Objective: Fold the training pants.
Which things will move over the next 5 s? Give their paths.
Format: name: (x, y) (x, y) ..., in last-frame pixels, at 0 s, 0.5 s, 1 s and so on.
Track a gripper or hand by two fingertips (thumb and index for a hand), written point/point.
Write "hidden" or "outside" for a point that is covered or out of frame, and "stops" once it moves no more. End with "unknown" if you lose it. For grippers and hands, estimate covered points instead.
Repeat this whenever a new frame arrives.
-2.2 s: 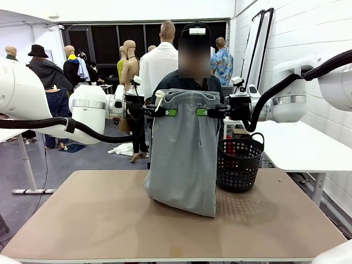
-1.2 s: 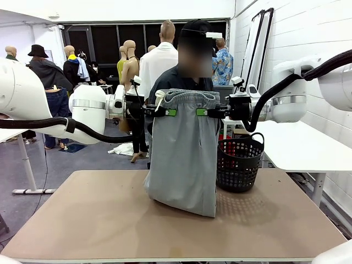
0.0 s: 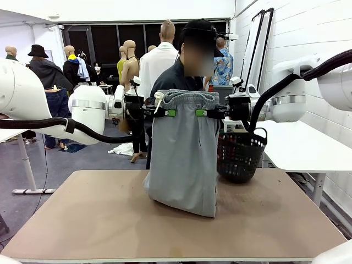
gray training pants: (183, 153) (179, 154) (175, 156) (174, 163) (174, 151) (173, 136) (166, 121) (169, 132) (173, 144) (173, 152) (172, 165)
black perforated basket: (240, 156) (257, 121) (283, 122) (285, 129) stops
human hand: outside (248, 122)/(255, 129) (278, 116)/(285, 122) (283, 124)/(289, 128) (267, 142)/(271, 147) (251, 159)/(254, 163) outside outside outside outside outside
robot's left gripper: (175, 113)/(175, 113) (167, 115)/(167, 115) (162, 122)/(162, 121) (161, 129)/(161, 129) (164, 117)/(164, 117) (164, 89)/(164, 89) (158, 80)/(157, 80) (157, 103)/(156, 103) (157, 107)/(157, 107) (158, 111)/(157, 111) (159, 130)/(158, 130)
robot's right gripper: (196, 112)/(196, 113) (188, 112)/(188, 112) (181, 114)/(181, 114) (185, 125)/(185, 125) (183, 114)/(184, 114) (179, 89)/(180, 89) (177, 83)/(177, 84) (178, 100)/(179, 100) (178, 104)/(179, 104) (178, 107)/(178, 108) (176, 123)/(176, 123)

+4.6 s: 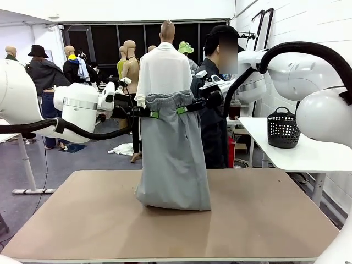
gray training pants: (173, 153) (172, 168) (172, 176) (173, 177) (173, 180) (173, 186) (173, 190) (174, 193) (174, 195) stops
robot's left gripper: (158, 113)/(157, 114) (159, 135)/(158, 135) (158, 147)/(158, 147) (159, 147)/(158, 147) (161, 151)/(160, 151) (160, 163)/(159, 164) (161, 173)/(161, 174) (162, 174)/(161, 175) (165, 179)/(164, 180) stops
robot's right gripper: (177, 110)/(178, 110) (175, 127)/(176, 127) (174, 138)/(174, 138) (174, 139)/(175, 138) (177, 143)/(177, 143) (180, 157)/(181, 156) (182, 165)/(183, 164) (184, 169)/(184, 168) (185, 174)/(185, 173) stops

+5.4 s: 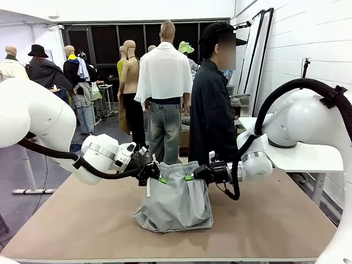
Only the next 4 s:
robot's left gripper: (166, 183)/(165, 184) (166, 188)/(165, 189) (167, 191)/(166, 192) (167, 192)/(166, 193) (167, 190)/(166, 191) (168, 191)/(167, 192) (165, 188)/(159, 196) (156, 182)/(146, 196) (150, 179)/(138, 193)
robot's right gripper: (185, 180)/(185, 179) (186, 184)/(186, 183) (187, 190)/(186, 189) (187, 190)/(187, 189) (187, 189)/(187, 187) (188, 189)/(187, 187) (195, 191)/(192, 181) (210, 188)/(204, 174) (212, 185)/(207, 171)

